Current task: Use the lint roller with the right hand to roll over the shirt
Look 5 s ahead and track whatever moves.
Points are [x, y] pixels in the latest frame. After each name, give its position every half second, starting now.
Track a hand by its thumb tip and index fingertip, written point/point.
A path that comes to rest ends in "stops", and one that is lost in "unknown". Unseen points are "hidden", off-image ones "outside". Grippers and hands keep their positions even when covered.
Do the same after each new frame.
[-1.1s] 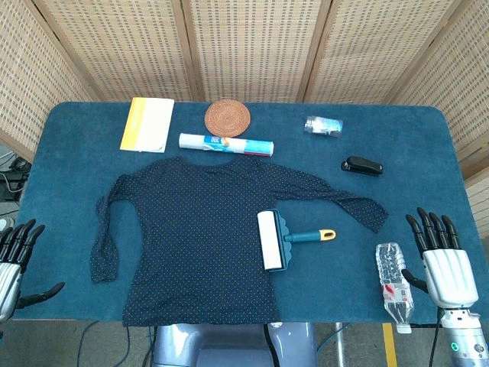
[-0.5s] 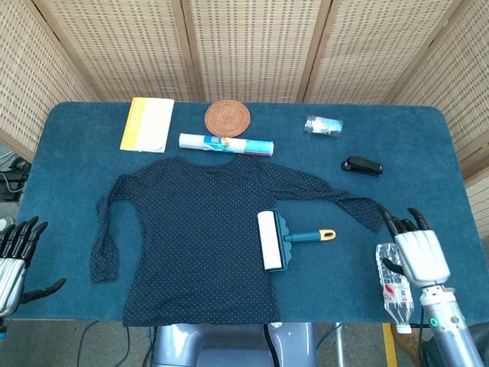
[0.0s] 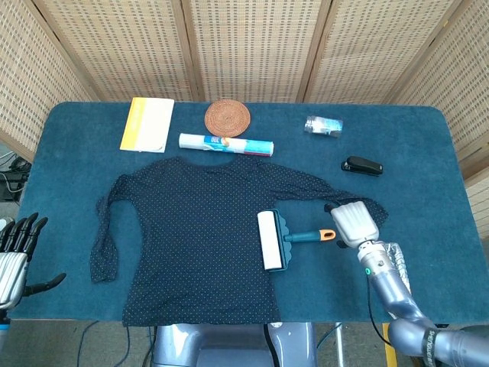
teal lint roller: [287, 239] [287, 239] [287, 239] [292, 236] [285, 219] [280, 210] [261, 226] [240, 253] [254, 243] [281, 217] [266, 232]
right robot hand: [338, 243]/[326, 208] [310, 245]/[300, 218] [309, 246]/[300, 224] [315, 242]/[308, 222] [309, 219]/[300, 206] [302, 206]/[289, 194] [284, 214]/[271, 206] [263, 230]/[251, 227] [277, 220]/[265, 217] [306, 199]/[295, 195] [289, 212]/[278, 208]

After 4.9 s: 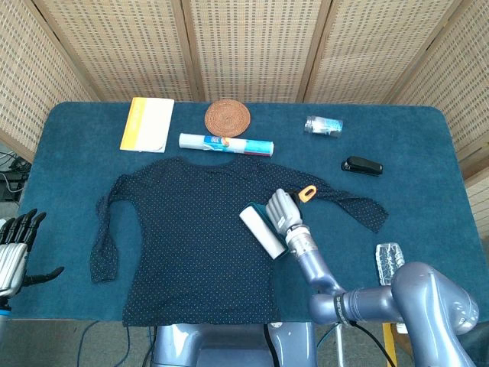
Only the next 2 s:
teal lint roller: [274, 223] [231, 266] [258, 238] [305, 208] [306, 209]
right robot hand: [299, 205]/[288, 200] [251, 242]/[238, 237] [281, 223]/[268, 213] [331, 190]/[314, 180] [340, 183]/[301, 164]

